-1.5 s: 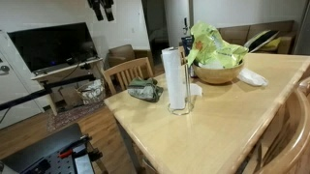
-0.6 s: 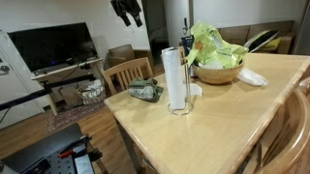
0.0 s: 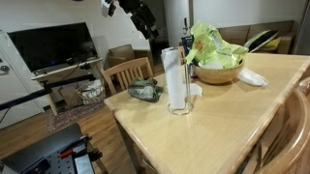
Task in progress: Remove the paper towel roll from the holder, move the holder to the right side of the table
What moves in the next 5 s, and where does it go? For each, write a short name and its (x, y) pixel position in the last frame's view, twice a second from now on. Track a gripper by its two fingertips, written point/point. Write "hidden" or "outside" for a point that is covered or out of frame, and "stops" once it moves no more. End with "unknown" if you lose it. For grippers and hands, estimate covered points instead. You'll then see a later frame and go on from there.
white paper towel roll: (175, 79) (175, 79) (175, 79) (176, 79) (177, 79) (178, 79) (179, 78) (181, 74) (182, 65) (182, 68) (182, 72)
metal wire paper towel holder: (180, 85) (180, 85) (180, 85) (180, 85) (180, 85) (180, 85) (181, 84) (182, 81) (184, 72) (184, 75) (183, 78)
gripper: (157, 36)/(149, 38) (160, 35)/(152, 38) (165, 45)/(157, 47) (172, 53)/(163, 54) (177, 56)/(167, 56) (182, 55)/(173, 56) (182, 57)/(178, 58) (181, 52)/(180, 52) (180, 39)/(179, 39) (181, 45)/(180, 46) (183, 49)/(178, 49)

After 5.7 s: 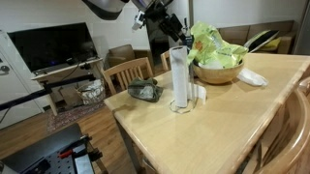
gripper: (184, 39)/(177, 40) (184, 37)/(177, 38) (183, 39)/(177, 40) (187, 39)/(183, 40) (188, 38)/(180, 40) (190, 39)/(180, 41) (192, 43)/(181, 44) (190, 48)/(180, 49) (188, 51)/(178, 51) (186, 54)/(179, 54) (181, 49)/(180, 49)

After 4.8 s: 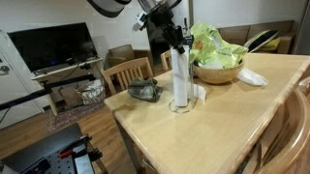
white paper towel roll: (181, 76) (179, 68) (177, 56) (176, 49) (175, 43) (174, 33) (172, 22) (168, 14) (167, 13) (164, 15) (152, 20)
metal wire paper towel holder: (182, 82) (183, 81) (185, 78) (186, 77) (186, 77) (190, 76) (191, 74) stops
gripper: (183, 52)/(180, 52) (178, 43)/(177, 43) (176, 24)/(176, 24) (176, 16)/(175, 16) (174, 8)/(174, 8) outside outside outside outside outside outside

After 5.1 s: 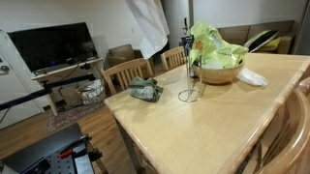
white paper towel roll: (151, 21) (144, 26) (141, 33) (144, 40) (147, 47) (152, 54) (160, 55) (166, 57) (166, 63) (166, 69) (171, 69)
gripper: outside outside (145, 2)/(145, 2) (145, 5)/(145, 5) (149, 18)/(149, 18) (153, 28)/(153, 28) (158, 28)/(157, 28) (160, 30)/(160, 30) (160, 32)/(160, 32) (160, 44)/(160, 44) (163, 44)/(163, 44)

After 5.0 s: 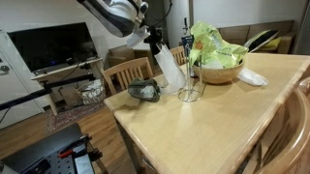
white paper towel roll: (171, 69) (173, 71) (175, 73) (176, 77) (175, 79) (169, 79) (163, 78) (164, 82) stops
gripper: (163, 44)/(163, 44) (164, 47)/(164, 47) (165, 53)/(165, 54) (169, 57)/(166, 59) (174, 57)/(164, 65) (168, 54)/(157, 64) (163, 53)/(151, 63) (154, 62)/(139, 66) (156, 56)/(141, 60) (165, 37)/(149, 44) (172, 31)/(158, 40)

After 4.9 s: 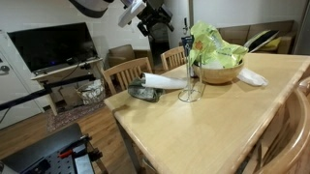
metal wire paper towel holder: (191, 73) (191, 73) (191, 73) (191, 73) (191, 73) (191, 73) (190, 74) (189, 74) (190, 69) (193, 59) (201, 55)
gripper: (172, 30)/(157, 39) (172, 39)/(159, 46) (172, 39)/(158, 46) (178, 42)/(165, 48) (189, 43)/(175, 49) (191, 47)/(178, 53) (191, 49)/(183, 52) (188, 50)/(186, 50) (185, 48)/(183, 48) (187, 32)/(186, 33) (199, 26)/(197, 27)

